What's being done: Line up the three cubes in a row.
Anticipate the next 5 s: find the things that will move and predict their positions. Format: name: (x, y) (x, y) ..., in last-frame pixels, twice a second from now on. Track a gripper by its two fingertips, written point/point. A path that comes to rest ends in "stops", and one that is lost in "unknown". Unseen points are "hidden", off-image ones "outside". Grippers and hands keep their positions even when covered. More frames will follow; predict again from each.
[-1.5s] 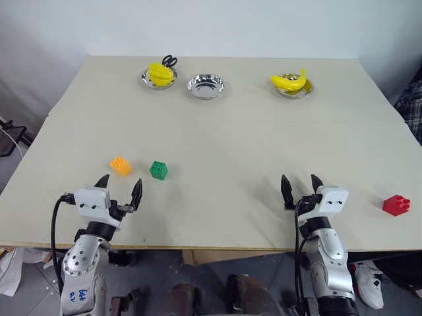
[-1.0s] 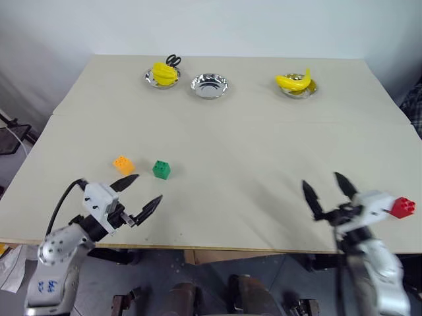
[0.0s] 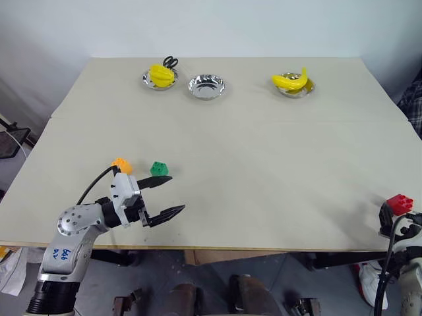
red toy cube: (398, 205) (394, 201) (390, 197) (296, 169) (276, 187) (269, 191) (268, 193) (272, 195) stops
left gripper: (173, 177)/(185, 205) (170, 176)/(183, 204) (167, 176)/(181, 203) (154, 184)/(171, 210) (150, 190)/(169, 215) (146, 186)/(166, 213) (133, 192)/(155, 214) (104, 210)/(130, 224) (96, 211)/(125, 221) (145, 158)/(171, 169) (154, 165)/(178, 169)
right gripper: (384, 201)/(421, 203) (380, 196)/(409, 196) (376, 191)/(398, 190) (284, 176)/(290, 162) (268, 196)/(267, 182) (262, 201)/(259, 186) (267, 205)/(264, 183) (286, 205)/(286, 174) (308, 207)/(314, 178) (303, 206)/(309, 177) (297, 211)/(304, 181)

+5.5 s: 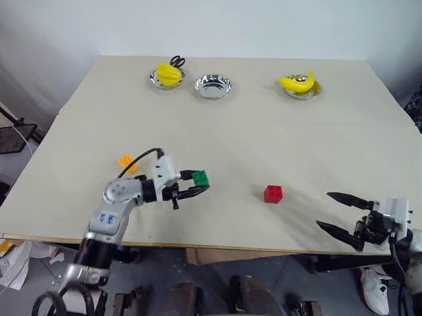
green toy cube: (200, 180) (231, 186) (238, 190) (238, 191) (236, 192) (240, 192) stops
orange toy cube: (128, 164) (126, 164) (126, 165) (126, 165) (123, 166) (127, 164) (127, 164) (123, 165) (133, 163) (192, 186) (199, 188)
left gripper: (201, 172)/(209, 187) (232, 178)/(236, 194) (241, 183)/(244, 199) (239, 182)/(240, 206) (190, 180)/(198, 205) (107, 202)/(133, 215) (82, 183)/(111, 190) (118, 157)/(138, 167) (131, 160)/(142, 167) (191, 178)/(195, 196) (198, 180)/(201, 196)
right gripper: (316, 221)/(326, 193) (326, 230)/(338, 202) (327, 232)/(341, 204) (323, 227)/(337, 198) (310, 218)/(321, 189) (290, 204)/(296, 174) (287, 202)/(291, 173) (286, 209)/(291, 179) (289, 211)/(296, 182) (309, 221)/(317, 191) (315, 232)/(324, 200)

